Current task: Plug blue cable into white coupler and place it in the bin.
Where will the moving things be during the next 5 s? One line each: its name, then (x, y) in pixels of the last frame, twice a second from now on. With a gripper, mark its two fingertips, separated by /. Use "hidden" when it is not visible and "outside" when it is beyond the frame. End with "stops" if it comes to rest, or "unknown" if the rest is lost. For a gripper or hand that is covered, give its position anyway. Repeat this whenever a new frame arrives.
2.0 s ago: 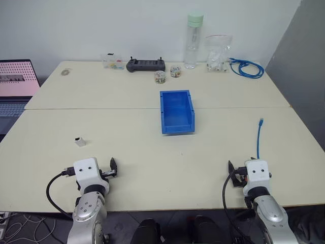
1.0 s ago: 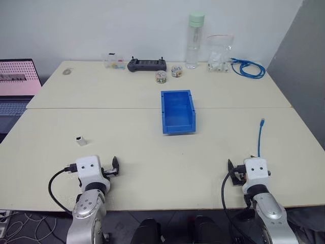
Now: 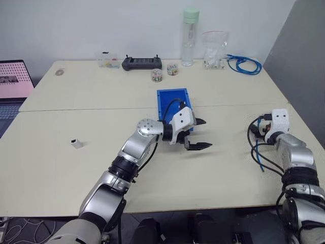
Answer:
short blue cable: (257, 145) (256, 145) (264, 145) (241, 158) (187, 161) (191, 164) (189, 165) (194, 166) (195, 166) (193, 162) (213, 152)
white coupler: (76, 144) (76, 144) (79, 142) (75, 144) (82, 139) (81, 139) (76, 143) (86, 141) (88, 140) (85, 141) (79, 142)
left gripper: (207, 123)/(213, 144) (204, 118)/(211, 140) (203, 120)/(210, 142) (163, 143)/(171, 166) (133, 178)/(153, 193) (136, 170)/(151, 188) (146, 160)/(147, 184) (154, 156)/(154, 179) (158, 164)/(158, 175) (156, 167)/(157, 172) (179, 168)/(180, 170)
right gripper: (251, 126)/(269, 127) (250, 125)/(263, 126) (254, 127)/(258, 127) (213, 147)/(213, 149) (162, 159)/(163, 163) (172, 160)/(172, 175) (196, 151)/(189, 174) (207, 149)/(198, 169) (209, 150)/(198, 169) (208, 149)/(197, 168) (199, 160)/(193, 168)

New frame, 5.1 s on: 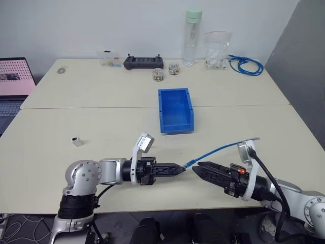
short blue cable: (218, 149) (217, 149) (217, 147) (216, 146) (220, 131) (210, 128) (209, 130) (211, 129) (213, 128) (213, 121) (208, 113)
white coupler: (77, 142) (77, 142) (77, 142) (75, 142) (78, 141) (81, 138) (81, 138) (79, 139) (87, 140) (136, 144) (178, 157)
left gripper: (185, 168)/(185, 170) (186, 170)/(186, 172) (186, 169)/(186, 171) (179, 172)/(180, 176) (134, 161)/(151, 169) (62, 159)/(93, 152) (67, 142)/(94, 137) (70, 141)/(88, 138) (83, 140)/(92, 139) (134, 141)/(141, 147) (177, 154)/(183, 163)
right gripper: (197, 163)/(192, 168) (187, 163)/(184, 166) (187, 161)/(186, 163) (186, 162)/(185, 164) (189, 148)/(189, 150) (183, 145)/(182, 147) (181, 147)/(181, 149) (183, 146)/(182, 148) (185, 145)/(184, 147) (185, 143)/(184, 145) (179, 145)/(178, 148)

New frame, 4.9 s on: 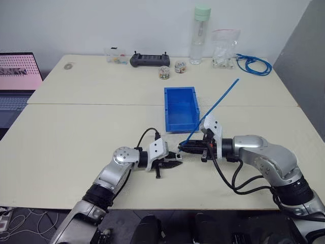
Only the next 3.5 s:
short blue cable: (209, 112) (206, 114) (204, 115) (201, 115) (198, 114) (194, 113) (197, 91) (197, 76)
white coupler: (178, 157) (178, 157) (178, 157) (177, 157) (176, 157) (175, 157) (174, 133) (173, 111)
left gripper: (177, 154)/(183, 163) (177, 154)/(183, 162) (177, 154)/(182, 162) (176, 153)/(182, 163) (176, 151)/(181, 163) (175, 149)/(181, 164) (161, 138)/(173, 155) (143, 133)/(163, 143)
right gripper: (179, 144)/(178, 147) (179, 146)/(177, 149) (178, 147)/(177, 151) (177, 148)/(176, 152) (176, 147)/(175, 151) (175, 146)/(174, 150) (174, 119)/(174, 121) (174, 95)/(174, 97)

